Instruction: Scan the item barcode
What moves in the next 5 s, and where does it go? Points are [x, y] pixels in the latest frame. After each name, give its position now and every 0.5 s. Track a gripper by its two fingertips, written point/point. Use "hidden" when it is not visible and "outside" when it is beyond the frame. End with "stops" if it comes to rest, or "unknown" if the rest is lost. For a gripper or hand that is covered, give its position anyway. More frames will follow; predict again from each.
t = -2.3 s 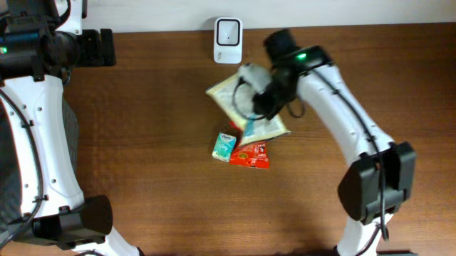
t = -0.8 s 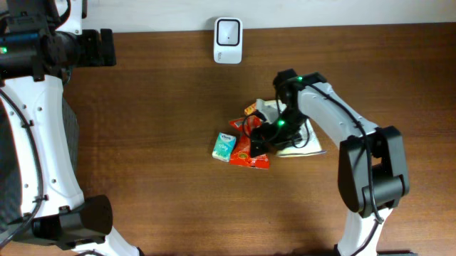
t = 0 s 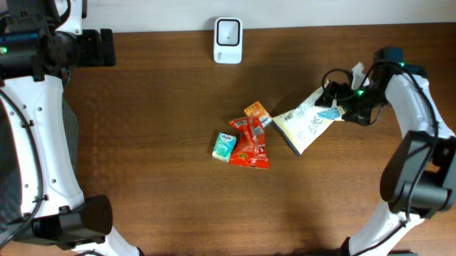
large cream snack bag: [308, 118] [306, 118] [296, 112] [293, 116] [285, 114] [285, 102] [295, 82] [295, 51] [264, 36] [233, 22] [215, 15]
teal tissue pack: [224, 146] [224, 146] [224, 146] [223, 146] [221, 146] [217, 147] [212, 149] stops
red snack packet: [249, 144] [249, 144] [249, 144] [248, 145] [245, 146] [240, 149] [235, 151] stops
right gripper: [320, 106]/[318, 102] [319, 119]/[325, 107] [306, 90]/[304, 84] [290, 114]/[293, 109] [277, 123]/[282, 121] [277, 118]/[281, 118] [286, 105]/[288, 106] [285, 79]/[288, 80] [261, 60]/[265, 61] [237, 42]/[241, 41] [225, 32]/[230, 29]

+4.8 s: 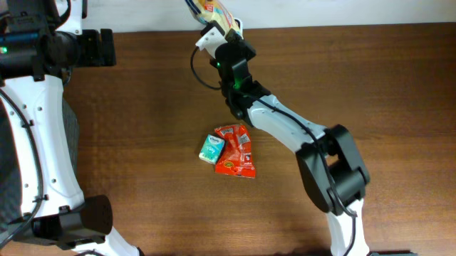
large cream snack bag: [214, 13] [216, 20] [218, 26] [215, 27] [225, 26] [311, 51] [361, 77] [360, 106] [358, 128] stops
right gripper: [222, 31]/[227, 29] [228, 33]/[234, 30] [233, 34]/[238, 30] [230, 34]/[236, 30] [237, 37]/[243, 33] [309, 73]/[312, 67] [341, 93]/[342, 86] [314, 90]/[312, 79] [283, 93]/[278, 80] [260, 107]/[253, 96] [256, 113]/[248, 103]

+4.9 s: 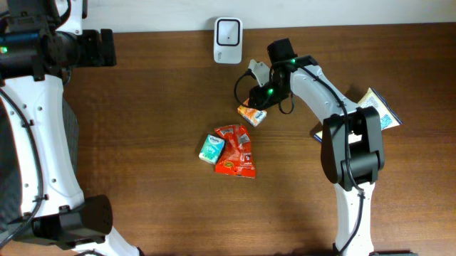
orange tissue pack: [252, 112] [252, 116] [251, 118] [259, 105] [250, 78] [243, 50] [243, 33] hidden hidden hidden hidden
right gripper: [255, 112]/[247, 102] [257, 116]/[250, 107] [255, 116]/[251, 112] [264, 101]/[264, 98] [256, 76]/[255, 73] [249, 48]/[249, 45] [241, 29]/[243, 26] [223, 28]/[230, 25] [224, 33]/[232, 31] [226, 34]/[233, 31] [245, 50]/[250, 46]

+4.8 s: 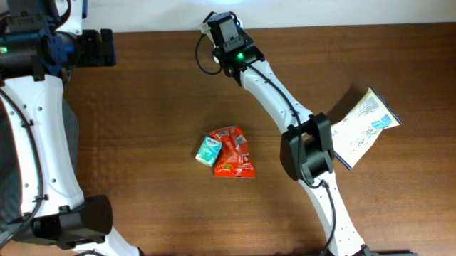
orange tissue pack: hidden hidden [321, 112] [317, 118] stops
teal tissue pack: [208, 151] [208, 151] [208, 151] [208, 151] [208, 151] hidden hidden hidden hidden [185, 131] [188, 129]
right gripper: [226, 35]/[233, 32] [274, 72]/[276, 68] [321, 110]/[320, 104] [269, 101]/[272, 86] [212, 132]/[214, 114] [186, 154]/[184, 138] [182, 152]/[178, 138] [181, 150]/[173, 136] [182, 145]/[172, 133] [184, 140]/[171, 129] [190, 134]/[178, 123]

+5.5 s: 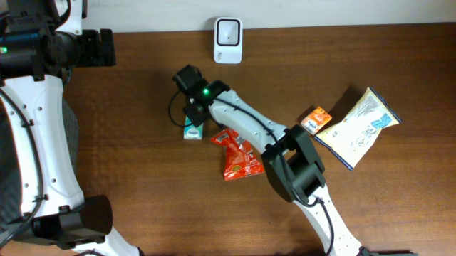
teal tissue pack: [193, 127] [193, 127] [192, 126] [197, 118] [222, 81] [252, 55] [258, 46] hidden hidden hidden hidden
right gripper: [197, 127]/[187, 117] [197, 122]/[192, 107] [195, 132]/[192, 117] [200, 123]/[201, 118] [226, 88]/[226, 85] [255, 64]/[255, 61] [261, 55]/[261, 52] [245, 38]/[248, 35] [229, 29]/[235, 26] [232, 35]/[238, 32] [231, 36]/[237, 33]

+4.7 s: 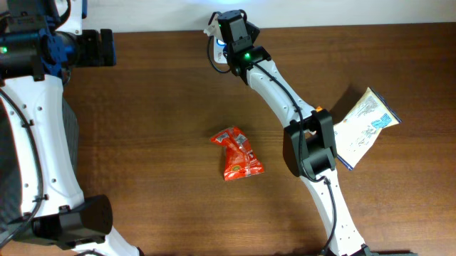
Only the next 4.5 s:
red snack packet: [238, 154] [238, 154] [238, 154] [238, 154] [238, 154] [238, 154] [238, 154] [257, 137] [271, 122] [270, 122]
right gripper: [232, 36]/[239, 33] [230, 36]/[236, 33] [228, 39]/[233, 36] [264, 75]/[264, 68] [325, 122]/[320, 114] [271, 102]/[271, 81] [194, 175]/[187, 154] [242, 161]/[234, 146] [257, 122]/[254, 105] [257, 124]/[254, 118]

